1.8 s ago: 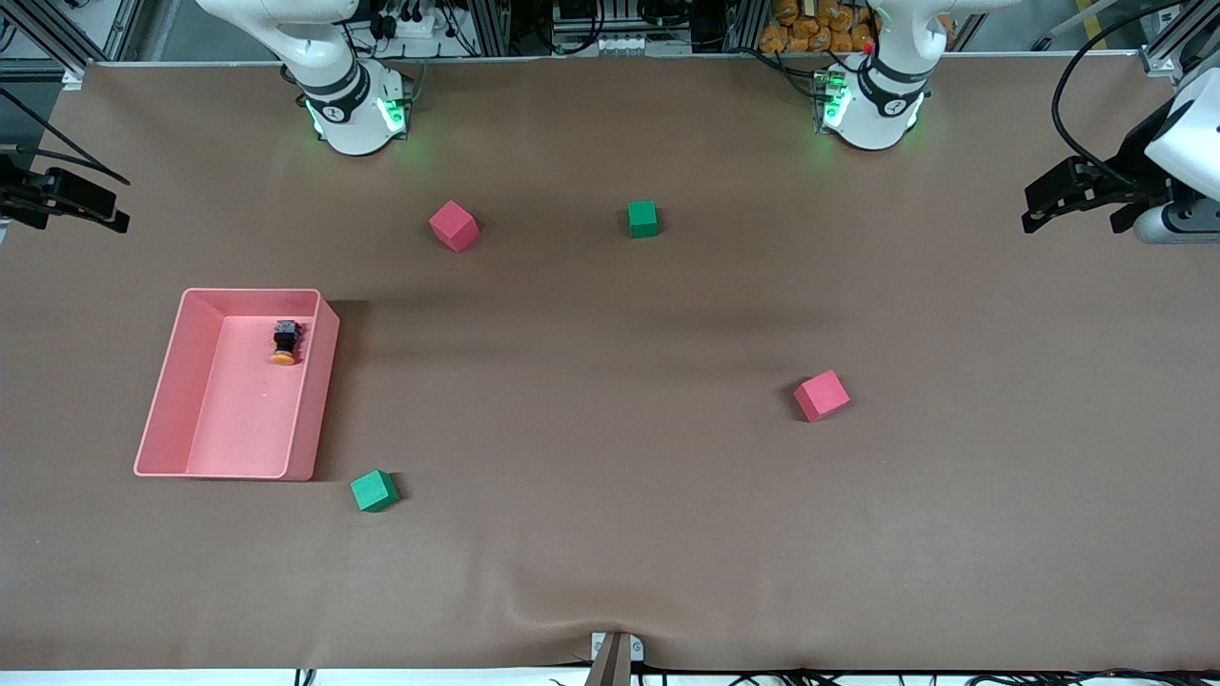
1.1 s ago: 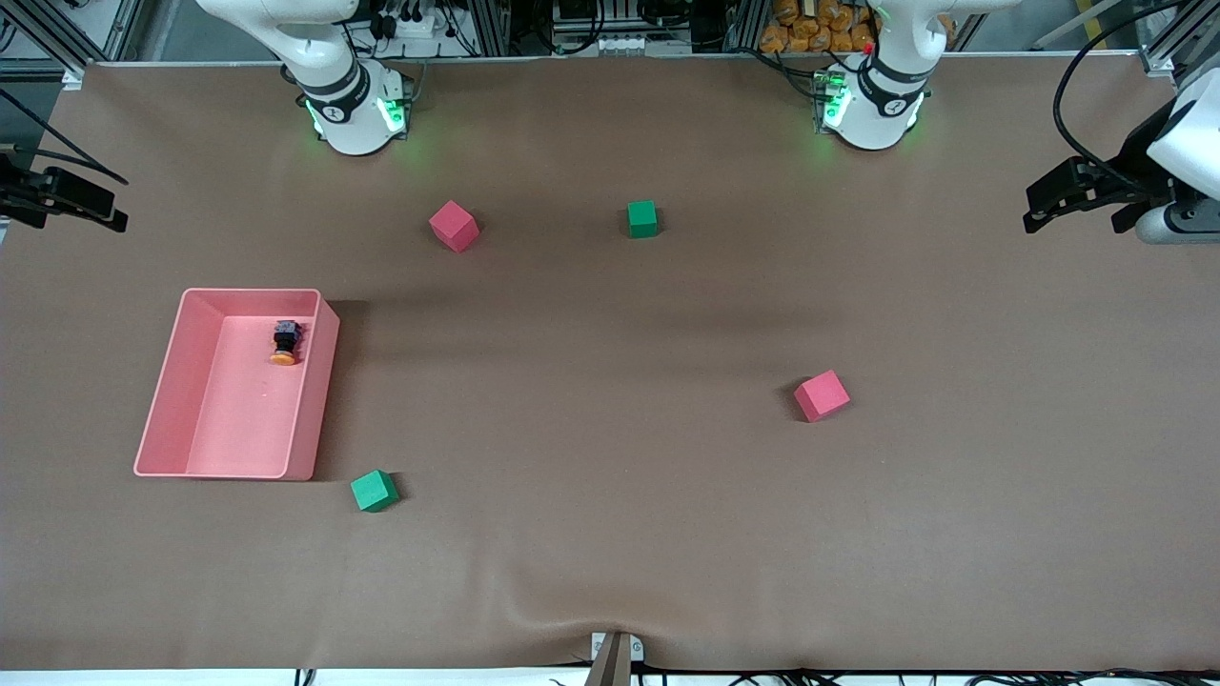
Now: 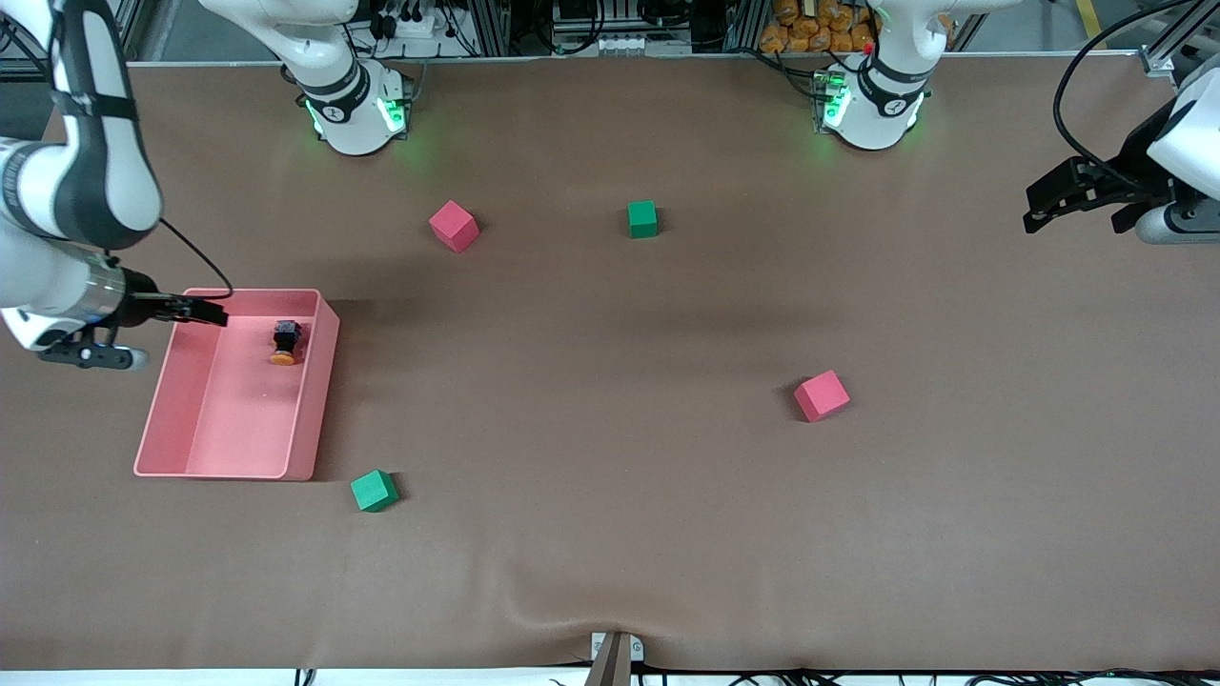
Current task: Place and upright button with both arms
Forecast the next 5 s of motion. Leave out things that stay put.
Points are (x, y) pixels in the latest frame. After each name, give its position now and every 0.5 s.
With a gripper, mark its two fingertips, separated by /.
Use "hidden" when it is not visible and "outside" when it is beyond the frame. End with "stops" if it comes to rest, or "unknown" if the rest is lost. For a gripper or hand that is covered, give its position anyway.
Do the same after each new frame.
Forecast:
robot's right gripper: (169, 315)/(222, 320) (208, 327)/(257, 332) (220, 330)/(268, 335) (239, 331)/(286, 336) (243, 330)/(288, 335) (245, 333)/(291, 337) (267, 337)/(313, 338) (272, 334)/(318, 336) (276, 335)/(321, 336) (277, 331)/(322, 332) (286, 330)/(314, 331)

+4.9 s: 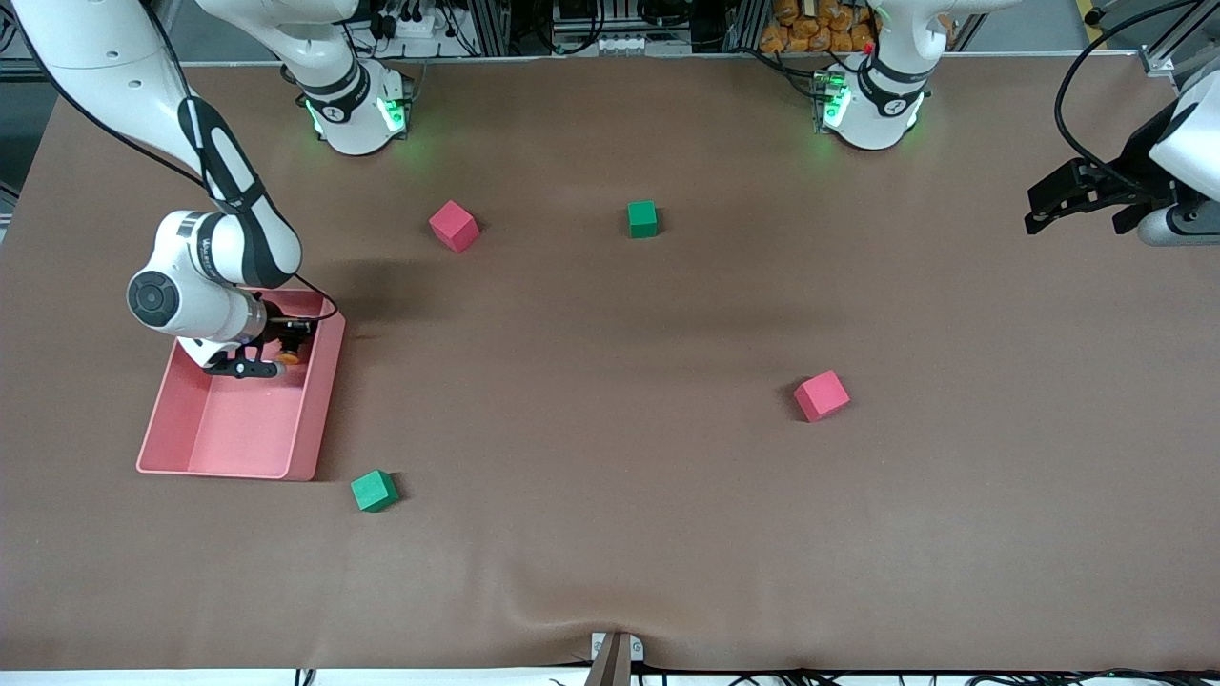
black push button with orange cap: (294, 343) (267, 355) (241, 366) (214, 378) (247, 407) (380, 391) (521, 358) (607, 339) (640, 344) stops
robot's right gripper: (283, 330)/(316, 331) (289, 330)/(311, 331) (268, 346)/(289, 345) (207, 371)/(231, 367) (222, 413)/(248, 401) (354, 399)/(380, 389) (519, 349)/(544, 347) (605, 327)/(628, 328) (630, 338)/(653, 336) (622, 343)/(647, 341) (600, 355)/(653, 352)

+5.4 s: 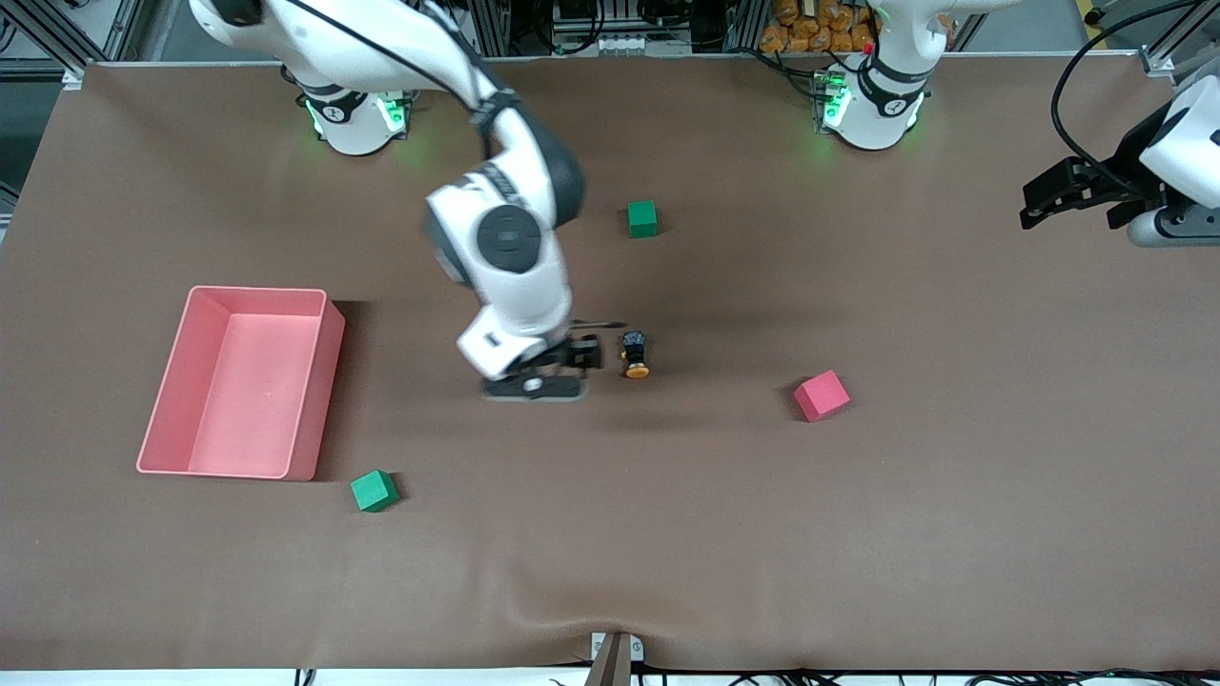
robot's left gripper: (1026, 223)/(1107, 221) (998, 225)/(1075, 225) (883, 251)/(953, 260) (732, 307)/(795, 305) (646, 340)/(703, 335) (615, 360)/(667, 354) (607, 364)/(657, 358) (606, 357)/(655, 352) (616, 364)/(661, 358) stops
robot's right gripper: (519, 373)/(578, 373) (363, 359)/(428, 356) (231, 330)/(296, 319) (135, 297)/(201, 282) (104, 262)/(174, 248) (75, 242)/(150, 236) (71, 243)/(147, 237) (71, 235)/(146, 231) (69, 230)/(143, 232) (55, 230)/(131, 233) (52, 230)/(129, 233)

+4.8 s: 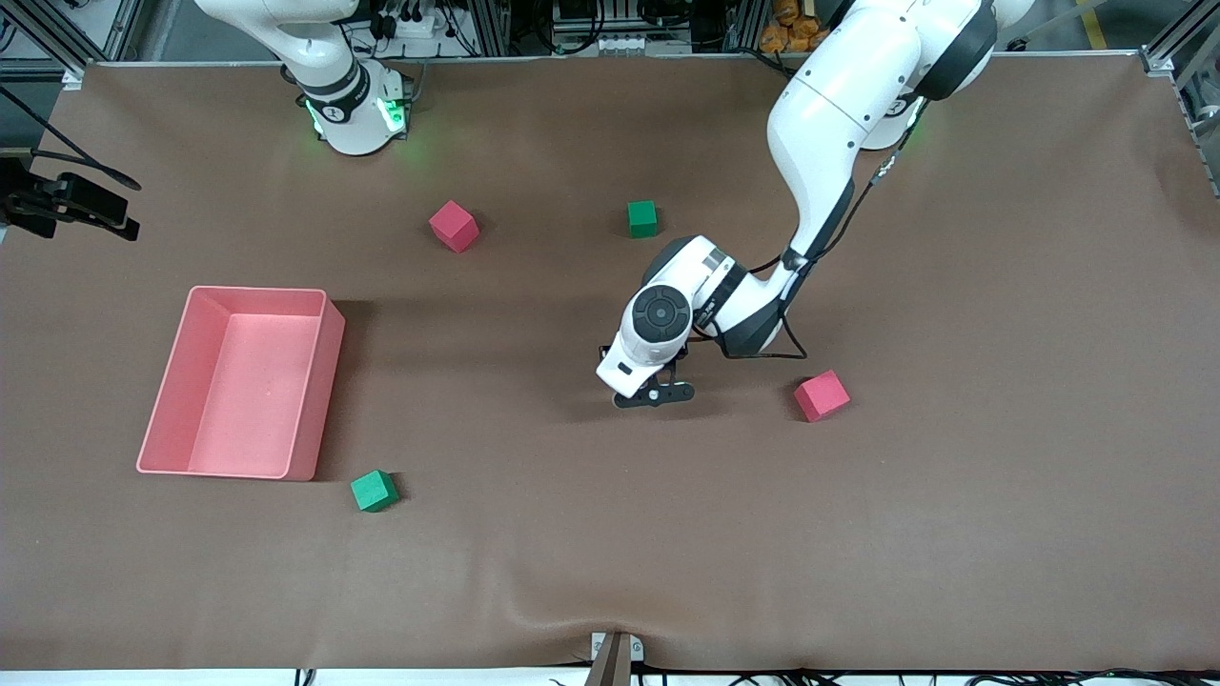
black push button with orange cap: hidden hidden hidden hidden hidden hidden hidden hidden (675, 322) (662, 314) (640, 302)
robot's left gripper: (616, 363)/(658, 358) (617, 361)/(656, 357) (620, 360)/(652, 356) (626, 361)/(647, 359) (627, 369)/(648, 365) (627, 373)/(647, 366) (654, 369)/(674, 360) (673, 366)/(692, 354) (683, 350)/(697, 333) (646, 310)/(661, 294) (615, 294)/(632, 282)
robot's right gripper: (57, 231)/(133, 233) (41, 231)/(117, 235) (38, 231)/(114, 236) (38, 234)/(114, 238) stops

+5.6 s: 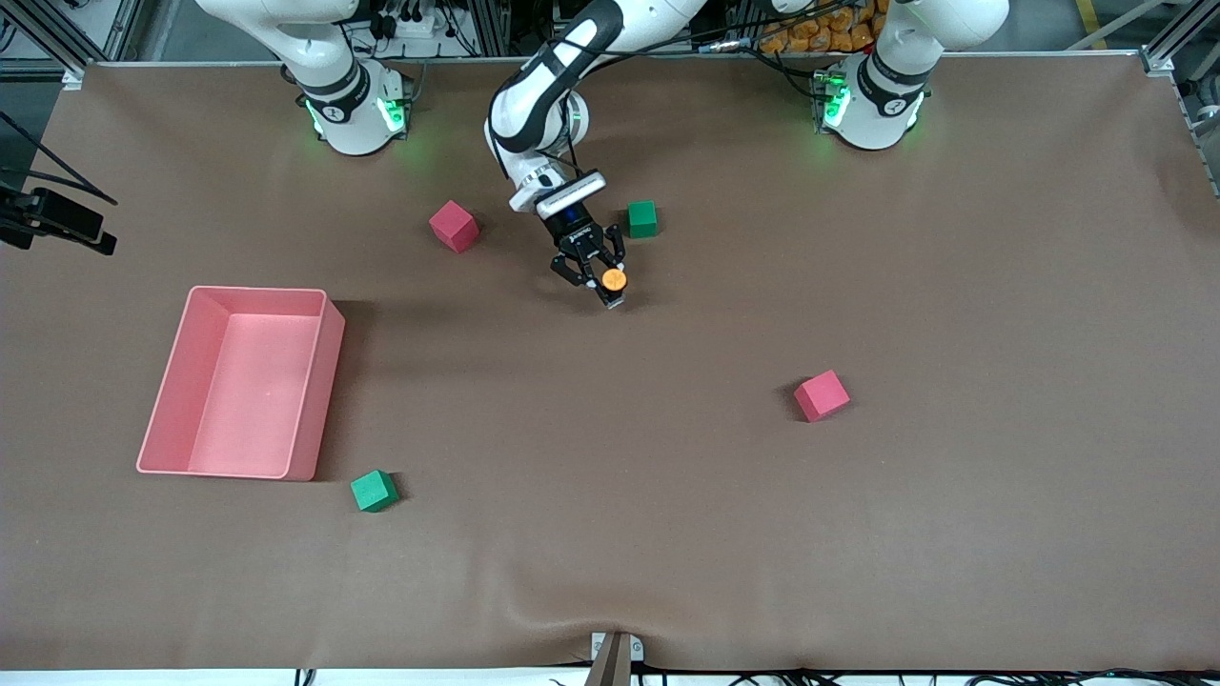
robot's left gripper: (608, 299)/(625, 289) (613, 304)/(630, 293) (619, 307)/(635, 297) (619, 308)/(636, 297) (614, 310)/(640, 293) (611, 310)/(638, 292) (608, 308)/(636, 289) (603, 286)/(630, 267) (606, 270)/(634, 247) (637, 287)/(671, 260) (688, 305)/(730, 281)

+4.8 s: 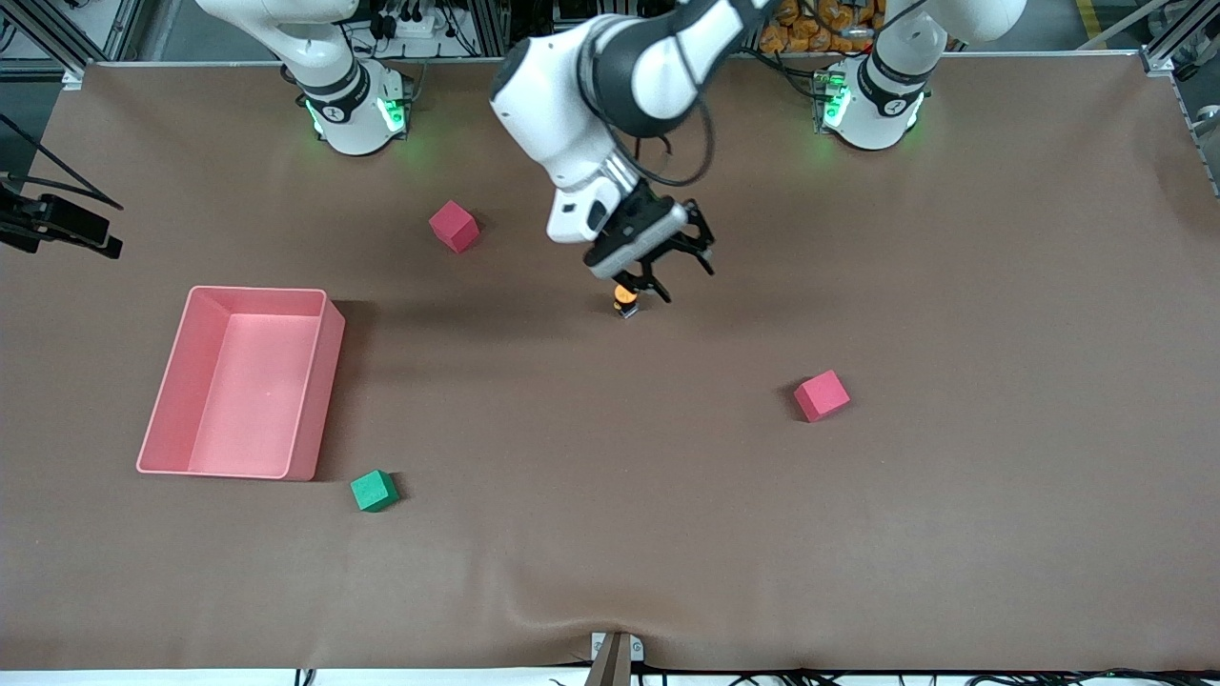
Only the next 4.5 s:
robot's left gripper: (671, 300)/(711, 274) (718, 316)/(774, 289) (789, 323)/(862, 299) (928, 317)/(1007, 298) (1051, 259)/(1129, 242) (1028, 232)/(1105, 217) (1035, 222)/(1116, 217) (1050, 205)/(1131, 198) (1080, 217)/(1162, 211) (1073, 216)/(1156, 214)

